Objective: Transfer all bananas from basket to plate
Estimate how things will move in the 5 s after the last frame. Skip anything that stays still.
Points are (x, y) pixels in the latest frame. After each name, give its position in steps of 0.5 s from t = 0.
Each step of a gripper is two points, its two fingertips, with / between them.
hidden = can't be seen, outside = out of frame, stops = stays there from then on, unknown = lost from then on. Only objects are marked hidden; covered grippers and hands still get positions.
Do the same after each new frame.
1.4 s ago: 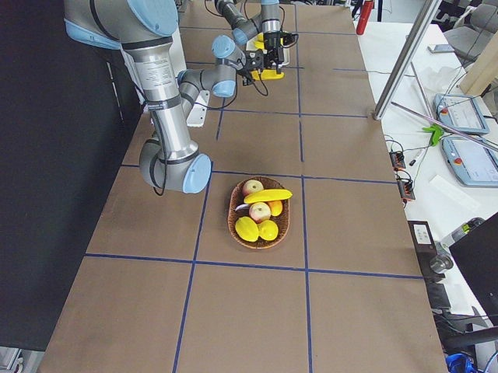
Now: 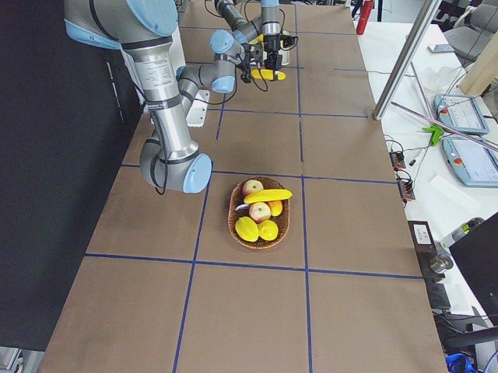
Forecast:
yellow banana: (268, 75) (272, 64) (275, 54) (278, 43) (274, 47) (270, 51) stops
yellow banana: (268, 195) (268, 195) (268, 195) (268, 195) (268, 195) (268, 195) (268, 195) (268, 195) (268, 195) (268, 195) (272, 178)
robot's left gripper: (272, 83)/(275, 82) (289, 74)/(292, 74) (293, 54)/(296, 54) (284, 46)/(286, 48) (279, 47)/(282, 51) (276, 47)/(280, 53) (275, 44)/(278, 49) (276, 43)/(280, 48) (276, 45)/(281, 50) stops
robot's right gripper: (252, 59)/(253, 78) (254, 61)/(254, 81) (268, 78)/(268, 99) (271, 91)/(271, 112) (272, 94)/(272, 114) (273, 103)/(273, 123) (270, 131)/(271, 150) (264, 166)/(268, 184) (262, 182)/(266, 201) (261, 189)/(264, 204) (262, 187)/(263, 194)

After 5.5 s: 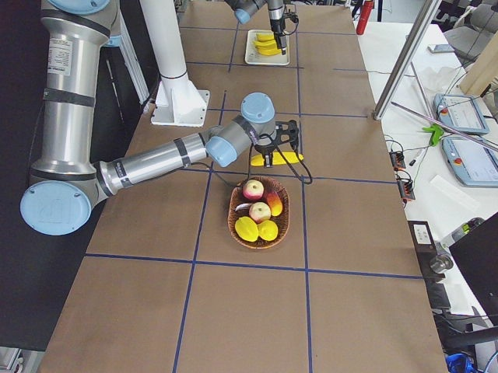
yellow banana: (277, 159) (276, 127) (275, 96) (270, 84) (266, 82) (266, 80) (265, 79) (269, 76) (276, 72) (277, 57) (275, 55)
robot's left gripper: (278, 51)/(283, 56) (280, 53)/(285, 57) (280, 60)/(286, 59) (274, 68)/(279, 66) (270, 78)/(275, 76) (266, 83)/(270, 81) (266, 85)/(268, 84) (268, 85)/(269, 84) (281, 78)/(283, 77) (284, 61)/(286, 62) (276, 53)/(277, 55)
robot's right gripper: (269, 155)/(270, 164) (283, 110)/(282, 119) (270, 89)/(269, 97) (258, 80)/(258, 88) (255, 78)/(255, 85) (254, 77)/(254, 84) (254, 76)/(254, 84) (254, 66)/(255, 84) (252, 68)/(252, 88) (264, 92)/(264, 112) (278, 116)/(278, 135)

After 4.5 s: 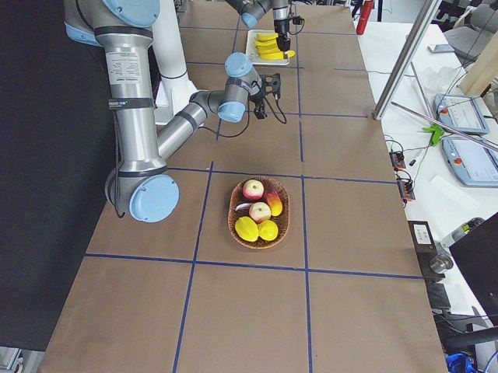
robot's left gripper: (283, 60)/(285, 61) (275, 53)/(277, 55) (275, 49)/(276, 52) (276, 45)/(280, 52) (280, 38)/(282, 46) (288, 10)/(287, 17) outside/(282, 5) outside stops
robot's right gripper: (265, 95)/(265, 115) (279, 117)/(279, 137) (286, 126)/(287, 146) (295, 146)/(297, 166) (303, 189)/(312, 209) (289, 220)/(294, 246) (284, 237)/(285, 266) (282, 240)/(283, 270) (280, 244)/(280, 274) (278, 246)/(275, 275) (272, 233)/(268, 262)

